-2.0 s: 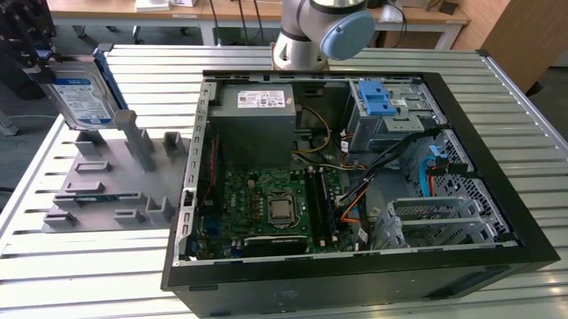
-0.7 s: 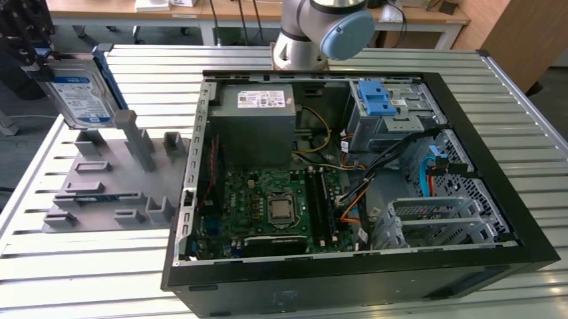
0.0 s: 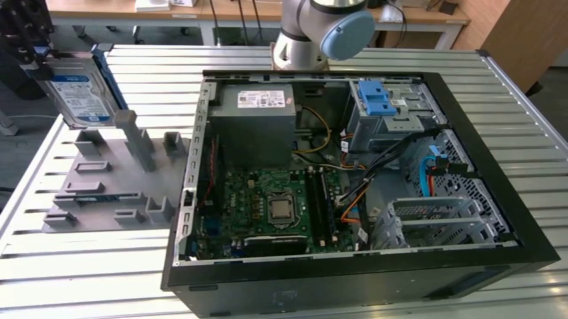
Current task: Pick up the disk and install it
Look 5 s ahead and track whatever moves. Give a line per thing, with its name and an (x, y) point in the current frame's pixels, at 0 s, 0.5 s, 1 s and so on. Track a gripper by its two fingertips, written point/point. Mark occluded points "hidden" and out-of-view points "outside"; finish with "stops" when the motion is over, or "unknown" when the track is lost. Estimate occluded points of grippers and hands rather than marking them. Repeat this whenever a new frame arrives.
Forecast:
hard disk in blue caddy: (83, 90) (81, 88) (80, 87) (80, 86) (79, 85) (78, 84) (78, 82) (77, 81) stops
gripper: (53, 69)/(45, 80) (52, 68)/(44, 79) (51, 67)/(44, 78) (51, 66)/(43, 76) (50, 64)/(42, 75) (49, 63)/(41, 74) (48, 62)/(40, 73) (47, 61)/(39, 71) stops

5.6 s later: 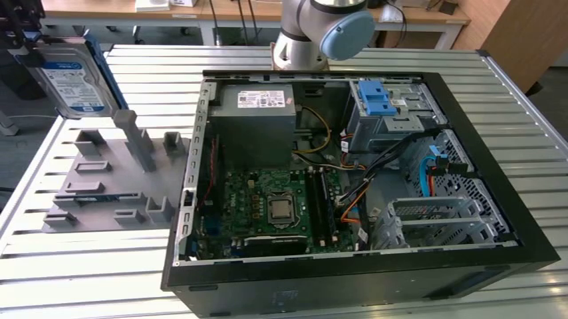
hard disk in blue caddy: (74, 77) (73, 75) (72, 74) (72, 73) (71, 72) (70, 71) (70, 70) (69, 69) stops
gripper: (44, 56)/(36, 67) (43, 55)/(35, 65) (43, 53)/(34, 64) (42, 52)/(33, 63) (41, 51)/(33, 61) (40, 50)/(32, 60) (40, 48)/(31, 59) (39, 47)/(30, 58) stops

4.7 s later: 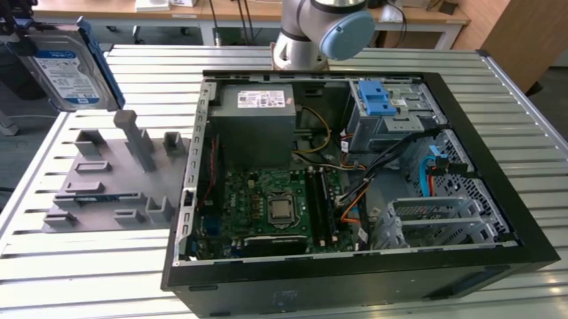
hard disk in blue caddy: (67, 66) (67, 66) (66, 65) (66, 64) (65, 63) (64, 61) (63, 60) (62, 58) (61, 56) (58, 52) (56, 48)
gripper: (37, 45)/(28, 55) (36, 44)/(28, 54) (36, 43)/(27, 53) (35, 41)/(26, 52) (34, 40)/(25, 51) (33, 39)/(24, 49) (32, 37)/(23, 47) (31, 35)/(22, 46) (30, 33)/(20, 43) (27, 29)/(17, 39) (24, 25)/(14, 35)

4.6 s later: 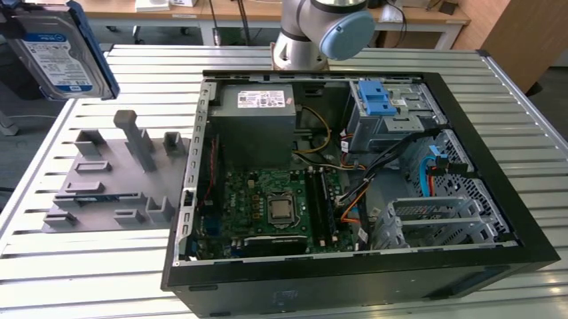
hard disk in blue caddy: (58, 51) (55, 47) (52, 43) (50, 38) (47, 34) (45, 31) (43, 27) (41, 23) (39, 19) (37, 16) (35, 13)
gripper: (27, 28)/(17, 39) (24, 24)/(14, 34) (21, 19)/(11, 30) (18, 15)/(8, 25) (15, 10)/(5, 20) (13, 6)/(2, 16) (10, 2)/outside outside outside outside outside

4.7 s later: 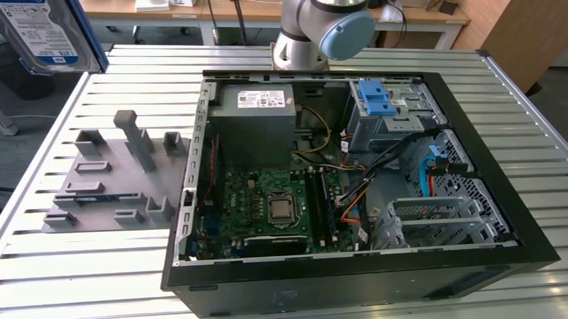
hard disk in blue caddy: (36, 15) (35, 12) (33, 9) (31, 6) (29, 3) (28, 1) (27, 1) (27, 1) (26, 2) (28, 3) (33, 3)

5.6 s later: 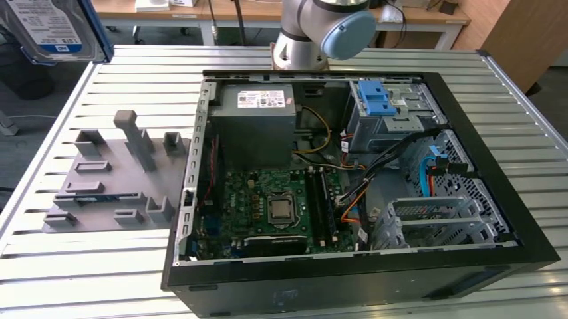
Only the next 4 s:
hard disk in blue caddy: (38, 3) (44, 3) (50, 3) (55, 3) (60, 3) (64, 3) (68, 4) (68, 7) (68, 10)

